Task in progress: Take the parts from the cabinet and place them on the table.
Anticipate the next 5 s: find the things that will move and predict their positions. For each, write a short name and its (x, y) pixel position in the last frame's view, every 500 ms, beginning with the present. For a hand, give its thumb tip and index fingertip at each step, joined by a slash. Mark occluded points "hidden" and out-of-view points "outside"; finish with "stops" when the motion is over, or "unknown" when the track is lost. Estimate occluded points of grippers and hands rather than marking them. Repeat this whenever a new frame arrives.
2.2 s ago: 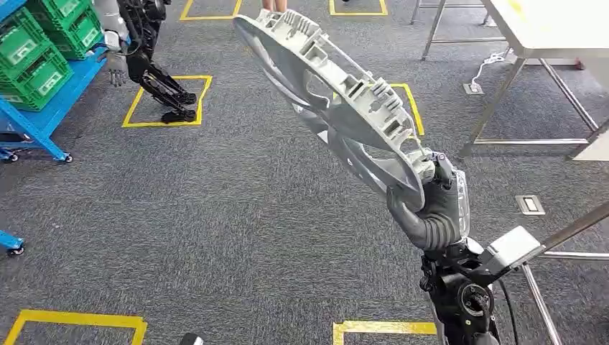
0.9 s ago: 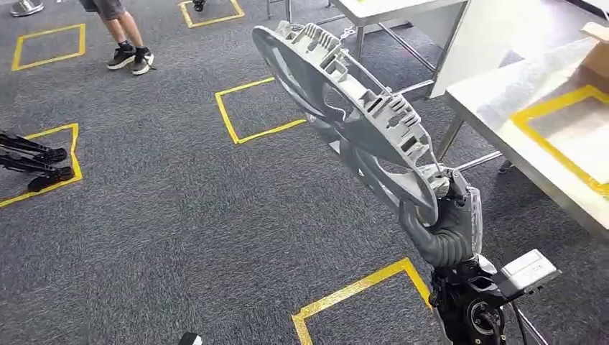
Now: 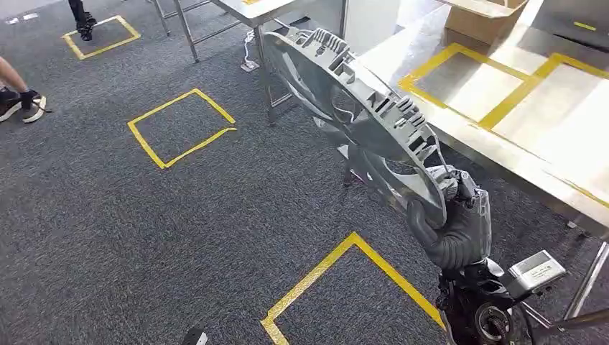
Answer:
silver plastic hubcap: (359, 124) (356, 118) (352, 107) (350, 104) (349, 105) (349, 104) (355, 100) (369, 98) (423, 100) (478, 58) (500, 2)
five-fingered robot hand: (414, 201)/(439, 181) (412, 194)/(437, 173) (409, 186)/(435, 164) (408, 182)/(434, 160) (408, 182)/(434, 160) (409, 183)/(434, 160) (411, 181)/(437, 157) (418, 174)/(442, 151) (449, 149)/(457, 127) (498, 83)/(502, 68) (521, 15)/(528, 4)

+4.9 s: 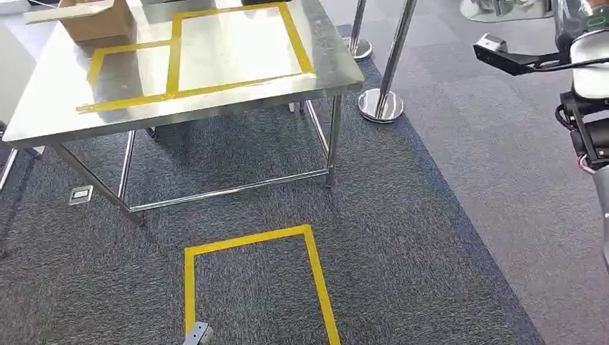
silver plastic hubcap: (523, 0) (405, 11) (331, 58) (344, 56) (351, 69) (333, 81) (279, 102) (249, 124) (255, 123) (291, 105) (296, 86)
five-fingered robot hand: (547, 8)/(555, 0) (419, 45)/(420, 22) (349, 98)/(344, 82) (361, 99)/(356, 83) (362, 105)/(358, 88) (344, 115)/(339, 99) (294, 134)/(290, 119) (267, 153)/(262, 138) (270, 153)/(264, 138) (300, 139)/(295, 124) (307, 125)/(303, 108)

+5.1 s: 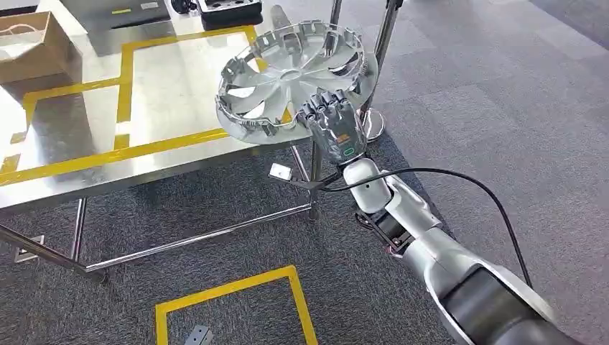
silver plastic hubcap: (297, 82) (285, 76) (288, 80) (285, 86) (285, 88) (286, 91) (289, 93) (290, 94) (290, 95) (289, 99) (287, 104)
five-fingered robot hand: (308, 122)/(304, 105) (301, 118)/(295, 101) (304, 122)/(299, 107) (300, 126)/(295, 110) (299, 128)/(295, 112) (300, 129)/(295, 114) (303, 131)/(298, 114) (303, 131)/(299, 115) (303, 132)/(299, 116) (302, 135)/(297, 118) (300, 140)/(295, 124)

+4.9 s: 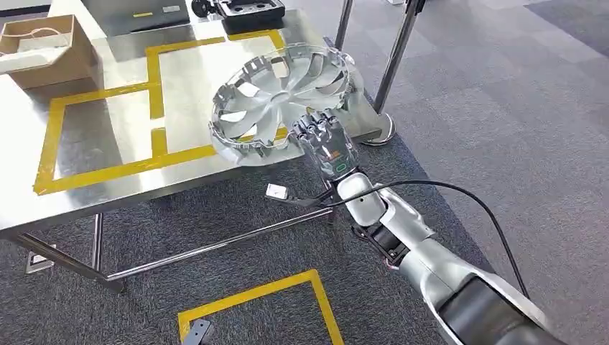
silver plastic hubcap: (286, 104) (289, 106) (289, 107) (285, 105) (292, 107) (312, 112) (343, 112) (370, 113) (381, 140) (376, 156) (380, 146)
five-fingered robot hand: (300, 139)/(295, 123) (300, 142)/(296, 126) (300, 143)/(295, 127) (299, 141)/(294, 125) (301, 142)/(296, 127) (316, 144)/(311, 128) (347, 143)/(347, 125) (375, 145)/(377, 126) (379, 178)/(380, 160) (370, 197)/(371, 180) (375, 187)/(377, 170)

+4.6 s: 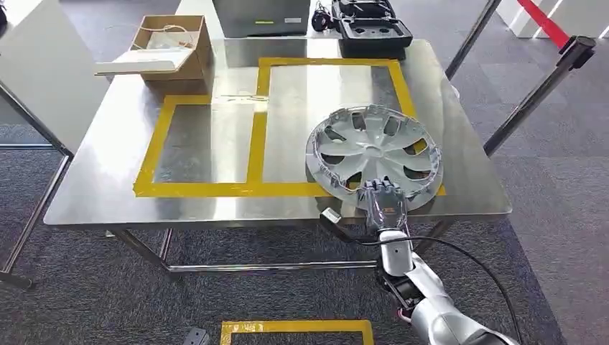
silver plastic hubcap: (374, 158) (381, 143) (388, 128) (395, 113) (387, 124) (377, 129) (366, 132) (347, 143) stops
five-fingered robot hand: (367, 200)/(368, 183) (377, 184)/(380, 166) (388, 168)/(391, 150) (398, 152)/(402, 133) (395, 150)/(400, 127) (382, 151)/(386, 121) (362, 154)/(364, 114) (324, 161)/(333, 113) (274, 173)/(301, 106) (316, 157)/(397, 72) (393, 179)/(521, 105)
human hand: outside outside outside outside outside outside outside outside outside (70, 31)/(63, 36) (37, 10)/(31, 17)

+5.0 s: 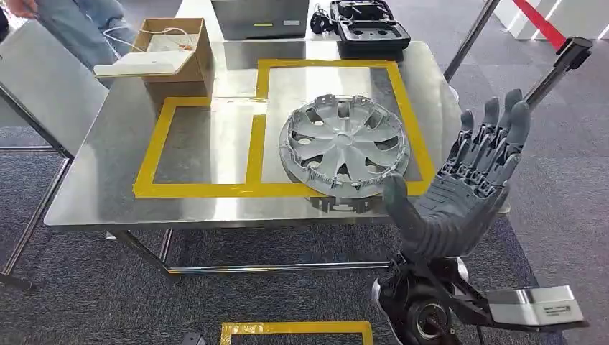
silver plastic hubcap: (344, 146) (339, 138) (333, 130) (328, 118) (323, 100) (327, 85) (330, 71) (329, 56) (327, 44) (349, 45) (405, 53)
five-fingered robot hand: (393, 179)/(521, 105) (395, 184)/(521, 113) (397, 189)/(521, 122) (400, 192)/(522, 127) (402, 193)/(524, 129) (412, 196)/(538, 134) (458, 219)/(553, 139) (523, 256)/(564, 143) (559, 276)/(572, 144) (561, 278)/(575, 144) (562, 279)/(578, 144)

